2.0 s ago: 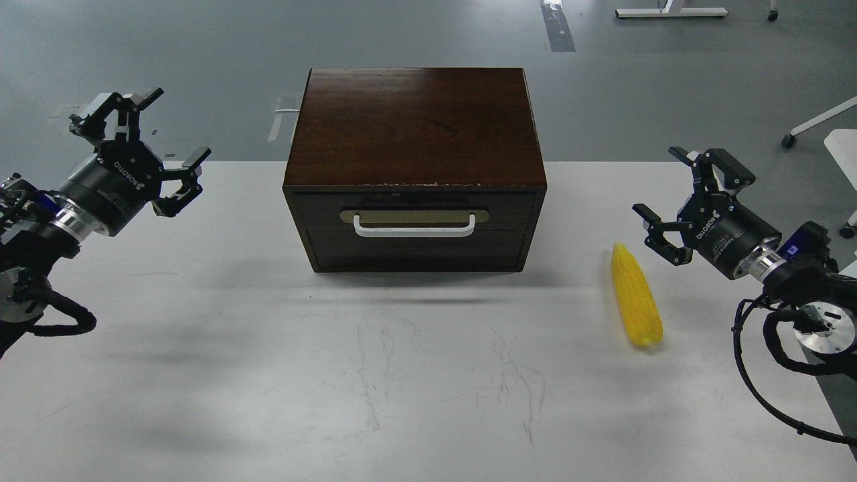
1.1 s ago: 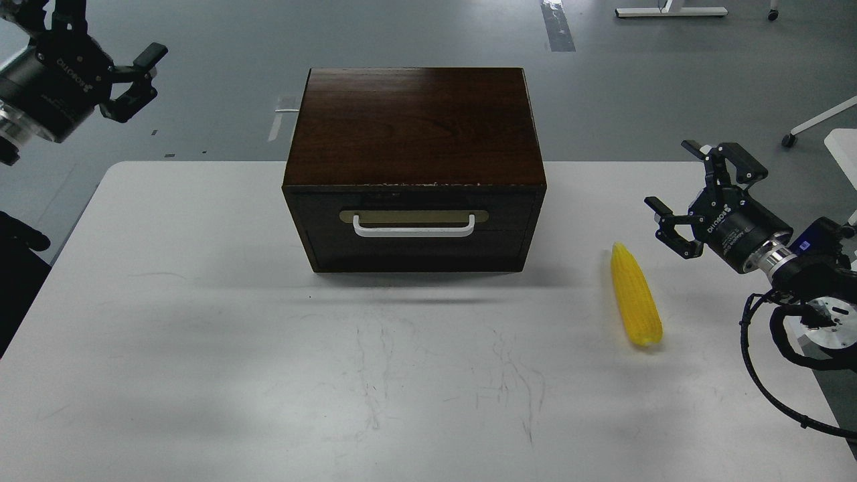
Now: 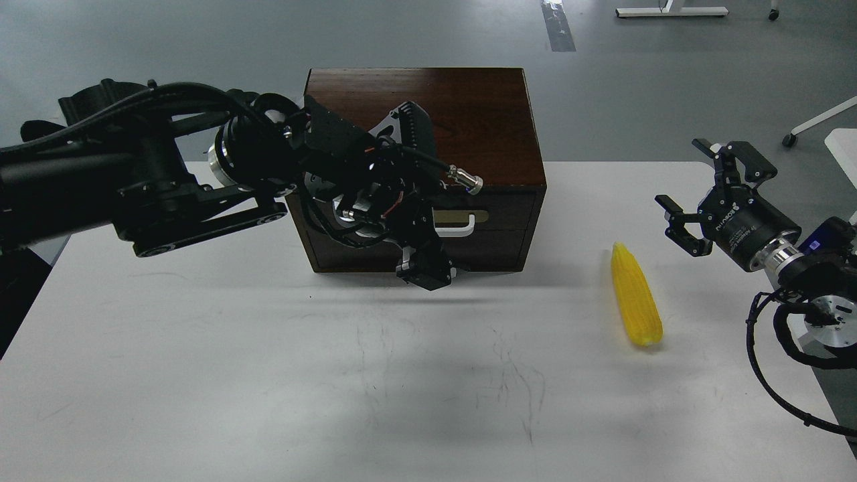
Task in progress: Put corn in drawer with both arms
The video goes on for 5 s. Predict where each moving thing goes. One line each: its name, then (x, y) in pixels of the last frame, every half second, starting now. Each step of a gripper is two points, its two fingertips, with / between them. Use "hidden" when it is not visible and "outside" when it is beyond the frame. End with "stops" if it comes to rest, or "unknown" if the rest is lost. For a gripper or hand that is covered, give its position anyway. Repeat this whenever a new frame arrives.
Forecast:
wooden drawer with white handle: (414, 217) (414, 217) (414, 217) (414, 217) (414, 217) (415, 228) (416, 240) (414, 247) stops
robot's left gripper: (469, 272)/(460, 210) (442, 274)/(436, 214) (431, 281)/(425, 222) (422, 281)/(415, 223) (416, 291)/(410, 234) (416, 314)/(415, 253) (418, 358)/(424, 292) (407, 376)/(414, 309) (418, 366)/(428, 299) (421, 366)/(432, 299) (504, 349)/(499, 272)

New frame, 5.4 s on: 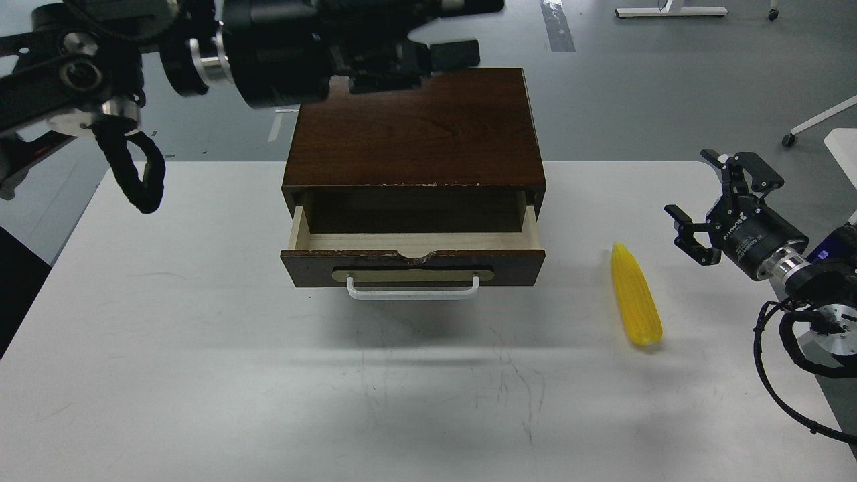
yellow corn cob: (636, 296) (636, 296) (636, 296) (636, 296) (636, 296) (639, 259) (583, 126) (499, 120) (449, 169) (428, 206) (430, 225)
robot's left gripper: outside/(464, 11) outside/(195, 20) (174, 65)/(206, 125) (179, 51)/(214, 112) (178, 49)/(213, 111) (177, 49)/(212, 110) (178, 43)/(215, 105) (177, 40)/(214, 102) (171, 38)/(208, 100) (170, 37)/(207, 100) (161, 34)/(198, 97)
robot's right gripper: (710, 154)/(675, 204) (684, 172)/(663, 222) (681, 221)/(701, 253) (652, 279)/(685, 292) (627, 291)/(637, 293) (635, 285)/(635, 285) (610, 123)/(610, 123) (461, 126)/(461, 126) (444, 174)/(444, 174) (449, 218)/(449, 216) (450, 238)/(449, 222)

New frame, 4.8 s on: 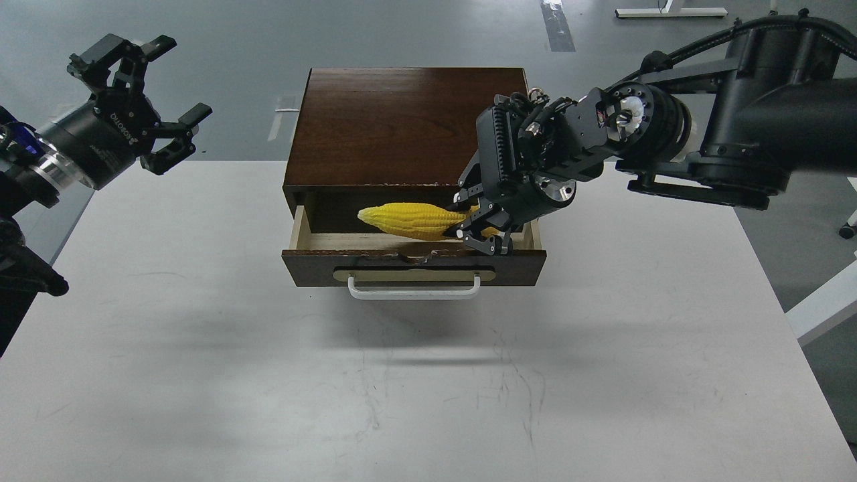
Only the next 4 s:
yellow corn cob: (428, 222) (431, 226) (433, 226) (433, 226) (434, 225) (437, 227) (442, 231) stops
robot's right gripper: (449, 231)/(448, 222) (451, 244)/(449, 220) (453, 244)/(451, 217) (454, 245)/(452, 215) (455, 247)/(453, 212) (455, 251)/(453, 211) (454, 251)/(453, 211) (421, 175)/(445, 121) outside/(540, 23)

